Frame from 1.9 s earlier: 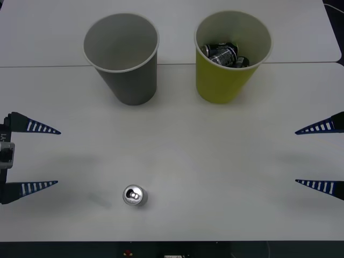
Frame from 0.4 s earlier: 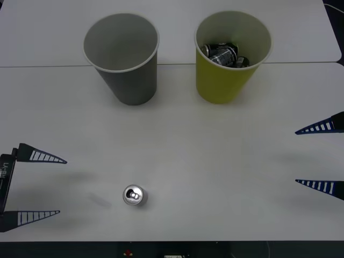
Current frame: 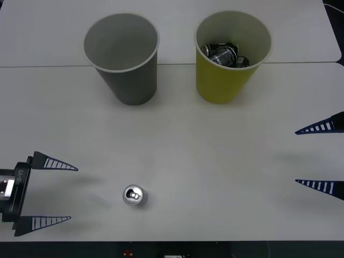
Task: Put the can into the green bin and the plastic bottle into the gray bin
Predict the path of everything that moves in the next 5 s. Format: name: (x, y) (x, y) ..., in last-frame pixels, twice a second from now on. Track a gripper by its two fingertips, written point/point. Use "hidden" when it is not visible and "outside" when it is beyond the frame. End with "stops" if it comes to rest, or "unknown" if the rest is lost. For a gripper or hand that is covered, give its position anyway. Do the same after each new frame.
black soda can: (135, 196) (135, 196) (135, 196) (135, 196) (135, 195) (135, 193) (137, 190) (138, 178) (143, 166) (149, 151) (160, 120)
robot's left gripper: (69, 217)/(76, 173) (91, 218)/(94, 177) (112, 218)/(115, 179) (135, 215)/(136, 177) (145, 210)/(145, 179) (146, 196)/(146, 192) (147, 193)/(147, 191) (147, 182)/(147, 180) (150, 170)/(150, 168) (160, 152)/(159, 150) (163, 124)/(162, 122)

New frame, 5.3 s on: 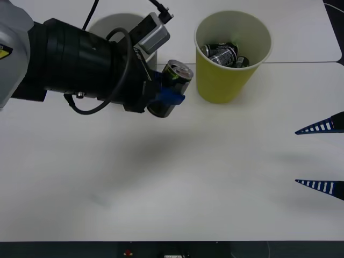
black soda can: (170, 89) (199, 52) (226, 19) (232, 21) (219, 41) (223, 39) stops
robot's left gripper: (179, 89)/(178, 87) (212, 46)/(210, 44) (234, 14)/(232, 12) (243, 16)/(235, 8) (248, 27)/outside (232, 34)/(211, 1) (179, 61)/(169, 23) (129, 112)/(127, 70) (91, 149)/(93, 106) (65, 170)/(69, 127) (53, 179)/(57, 136)

